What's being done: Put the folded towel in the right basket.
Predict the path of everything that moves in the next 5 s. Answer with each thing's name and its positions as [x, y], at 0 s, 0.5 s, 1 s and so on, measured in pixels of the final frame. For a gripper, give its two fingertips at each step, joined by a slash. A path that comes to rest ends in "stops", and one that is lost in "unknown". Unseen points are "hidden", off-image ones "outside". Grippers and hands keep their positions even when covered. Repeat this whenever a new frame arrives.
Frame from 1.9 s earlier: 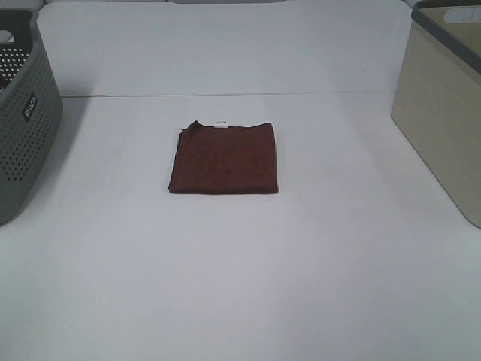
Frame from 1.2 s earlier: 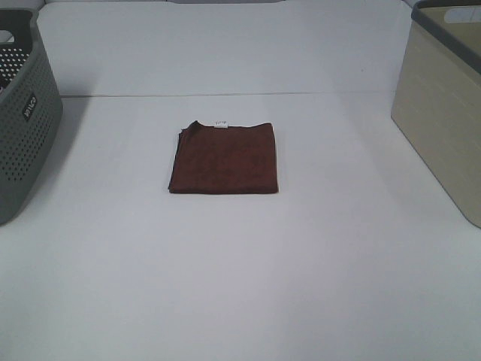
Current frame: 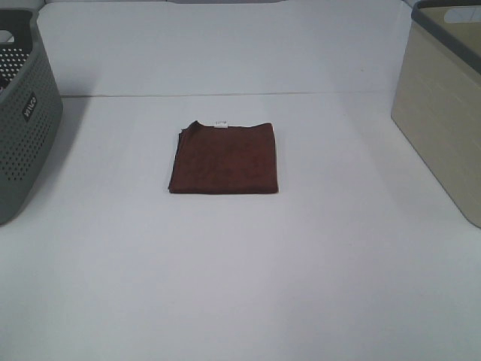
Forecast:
black robot gripper: outside outside outside outside outside outside [435, 68]/[479, 72] [374, 99]/[423, 102] [309, 120]/[350, 135] [280, 131]/[315, 147] [261, 139]/[294, 154]

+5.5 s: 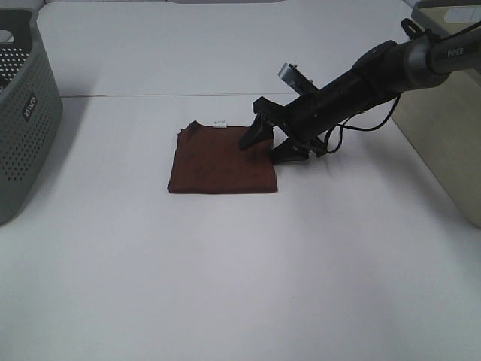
folded brown towel: [223, 159] [206, 160] [201, 161] [206, 155] [238, 117] [317, 34] hidden hidden hidden hidden hidden
black robot gripper: [242, 148]/[272, 160] [235, 158]/[253, 165] [238, 162]/[243, 165] [234, 133]/[239, 136] [250, 70]/[255, 74] outside outside outside outside outside outside

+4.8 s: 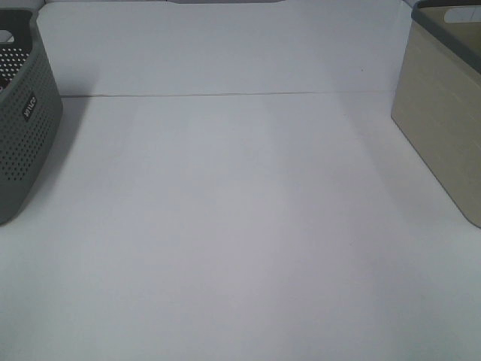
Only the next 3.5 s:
black robot gripper: outside [420, 32]/[421, 40] [429, 45]/[433, 50] outside outside outside outside outside

